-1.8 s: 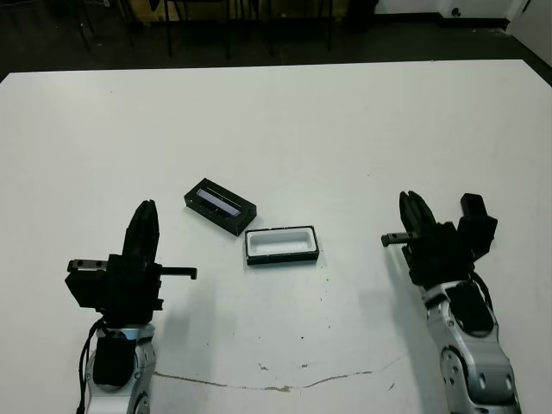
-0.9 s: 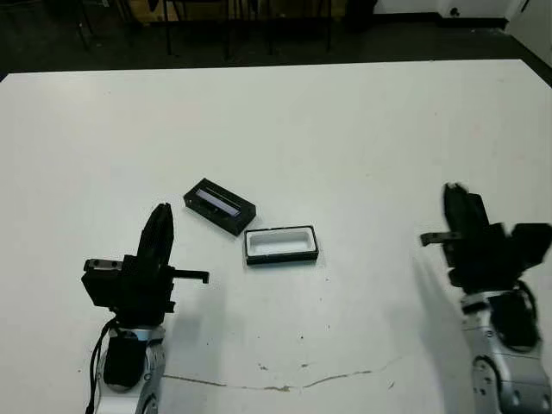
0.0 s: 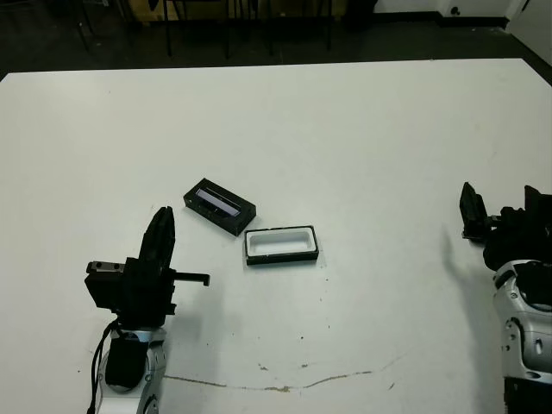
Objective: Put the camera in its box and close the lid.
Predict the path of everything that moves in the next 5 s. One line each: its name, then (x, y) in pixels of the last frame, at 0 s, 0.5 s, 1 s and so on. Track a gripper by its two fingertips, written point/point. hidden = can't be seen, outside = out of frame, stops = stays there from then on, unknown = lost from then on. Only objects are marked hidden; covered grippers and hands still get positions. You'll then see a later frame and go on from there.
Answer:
small black camera: (475, 218) (475, 218) (475, 218) (475, 218) (475, 218) (475, 217) (473, 207) (445, 178) (326, 151) (305, 179) (289, 203)
right gripper: (467, 182)/(526, 185) (461, 179)/(537, 183) (455, 194)/(529, 197) (452, 205)/(523, 208) (452, 214)/(515, 217) (463, 217)/(498, 216) (463, 210)/(491, 205) (439, 185)/(462, 173) (329, 161)/(338, 137) (309, 189)/(312, 163) (293, 212)/(292, 185)

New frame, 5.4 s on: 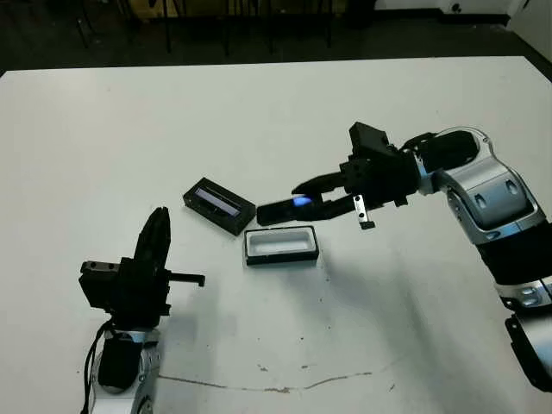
small black camera: (291, 210) (290, 220) (289, 231) (289, 235) (289, 237) (289, 233) (288, 224) (287, 230) (284, 235) (282, 240) (278, 243)
right gripper: (295, 218)/(292, 191) (294, 228)/(290, 202) (293, 238)/(289, 213) (294, 242)/(290, 218) (295, 244)/(290, 221) (295, 241)/(291, 217) (294, 233)/(291, 208) (293, 239)/(289, 213) (290, 244)/(287, 219) (287, 248)/(284, 225) (285, 253)/(281, 230)

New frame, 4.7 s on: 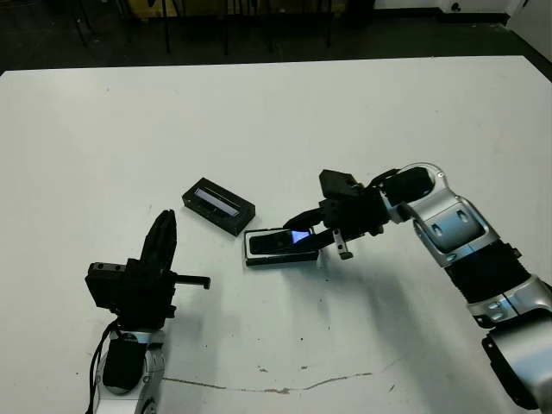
black box lid: (220, 207) (217, 207) (217, 207) (217, 207) (217, 207) (222, 207) (223, 207) (223, 207) (223, 207) (220, 209) (214, 220)
left gripper: (166, 210)/(172, 210) (165, 212)/(172, 212) (165, 212)/(172, 212) (164, 212)/(172, 212) (160, 209)/(167, 209) (150, 124)/(158, 127) (173, 101)/(180, 109) (206, 124)/(211, 133) (215, 153)/(217, 161) (213, 174)/(214, 181) (204, 190)/(205, 197)
right gripper: (286, 250)/(283, 227) (284, 254)/(280, 231) (286, 254)/(282, 223) (303, 251)/(301, 189) (312, 214)/(340, 163) (323, 200)/(342, 173) (330, 177)/(337, 167) (327, 177)/(332, 169) (323, 183)/(328, 175) (320, 188)/(325, 180) (319, 189)/(324, 182)

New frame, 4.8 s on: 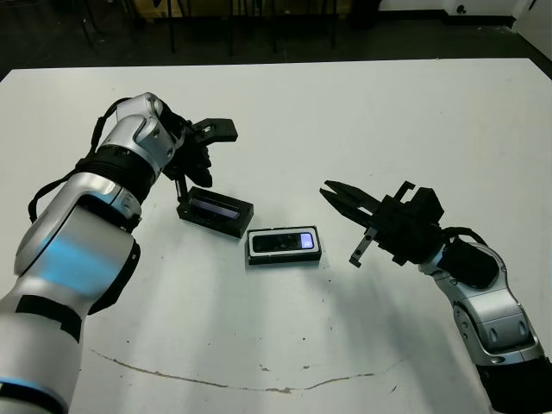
black box lid: (216, 212) (210, 233) (206, 251) (204, 258) stops
left gripper: (208, 179)/(209, 186) (199, 207)/(198, 214) (190, 231)/(189, 238) (185, 243)/(183, 249) (151, 201)/(153, 209) (141, 177)/(147, 183) (144, 173)/(156, 182) (170, 213)/(198, 249) (174, 220)/(208, 277) (175, 227)/(210, 277) (176, 231)/(211, 278)
right gripper: (319, 189)/(324, 181) (319, 190)/(324, 182) (319, 191)/(324, 183) (320, 191)/(325, 185) (324, 192)/(329, 185) (326, 194)/(331, 187) (327, 195)/(332, 189) (329, 197)/(335, 190) stops

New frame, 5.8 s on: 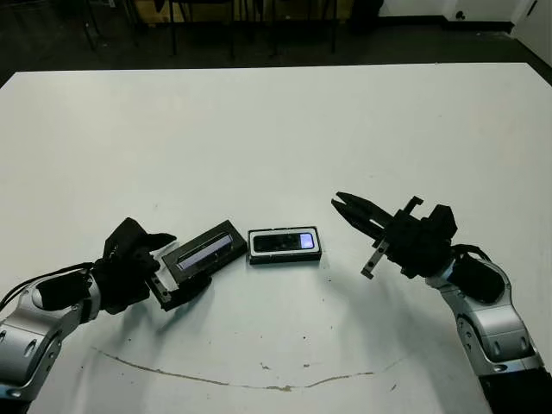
black box lid: (204, 256) (205, 254) (201, 240) (201, 225) (216, 225) (231, 226) (243, 230) (262, 236) (282, 240) (288, 241) (287, 243)
left gripper: (177, 238)/(211, 279) (187, 238)/(216, 275) (188, 226)/(212, 254) (187, 210)/(209, 239) (204, 208)/(220, 238) (221, 206)/(230, 236) (233, 210)/(239, 240) (251, 218)/(257, 248) (271, 221)/(277, 251) (280, 222)/(288, 257) (284, 223)/(294, 265)
right gripper: (331, 200)/(336, 193) (331, 200)/(336, 194) (332, 201)/(337, 194) (337, 196)/(342, 190) (349, 184)/(355, 178) (362, 172)/(368, 167) stops

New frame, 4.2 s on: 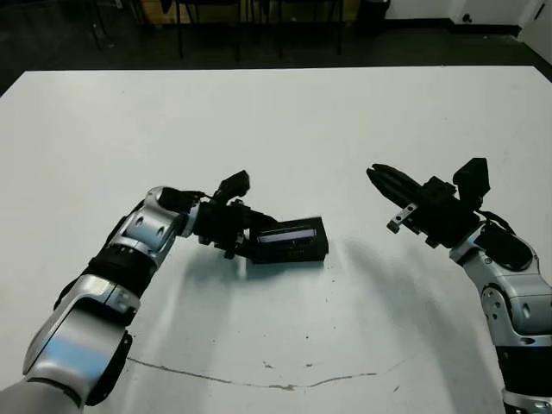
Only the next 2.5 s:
left gripper: (278, 222)/(285, 252) (281, 222)/(290, 260) (285, 223)/(296, 268) (272, 222)/(285, 271) (219, 221)/(235, 272) (184, 187)/(219, 226)

